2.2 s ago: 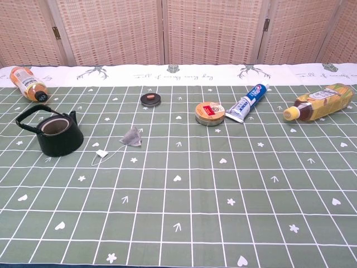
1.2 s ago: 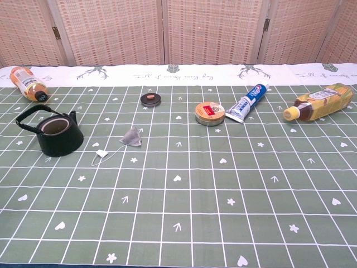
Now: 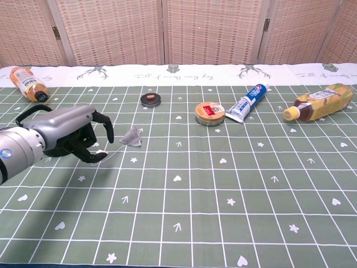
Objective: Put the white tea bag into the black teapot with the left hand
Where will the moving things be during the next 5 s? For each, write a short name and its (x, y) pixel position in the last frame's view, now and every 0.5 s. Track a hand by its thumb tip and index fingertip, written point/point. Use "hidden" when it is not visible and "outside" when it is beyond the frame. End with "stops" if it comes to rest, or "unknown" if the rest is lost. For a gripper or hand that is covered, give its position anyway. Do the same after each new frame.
white tea bag: (131, 138) (131, 138) (131, 138) (131, 138) (131, 138) (131, 138) (124, 139) (86, 130) (54, 114) (36, 118) (37, 124)
left robot hand: (106, 154)/(112, 142) (106, 160)/(111, 149) (104, 160)/(108, 150) (103, 159)/(105, 151) (100, 159)/(100, 154) (93, 153)/(87, 150) (88, 130)/(81, 128) (77, 85)/(68, 82) (50, 54)/(40, 49) (37, 57)/(28, 52) (38, 65)/(28, 61)

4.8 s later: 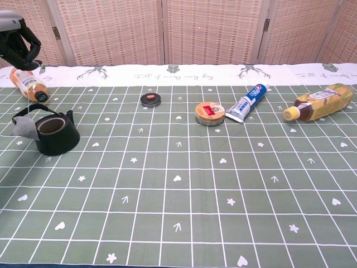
white tea bag: (26, 128) (54, 119) (52, 126) (52, 126) (52, 126) (52, 126) (52, 126) (53, 128) (53, 131) stops
left robot hand: (38, 65)/(28, 60) (38, 66)/(28, 61) (40, 102)/(27, 99) (57, 164)/(69, 124) (45, 166)/(64, 105) (21, 164)/(46, 117) (23, 168)/(49, 121) (31, 176)/(54, 127) (36, 178)/(53, 130) (31, 123)/(43, 74) (22, 52)/(17, 0)

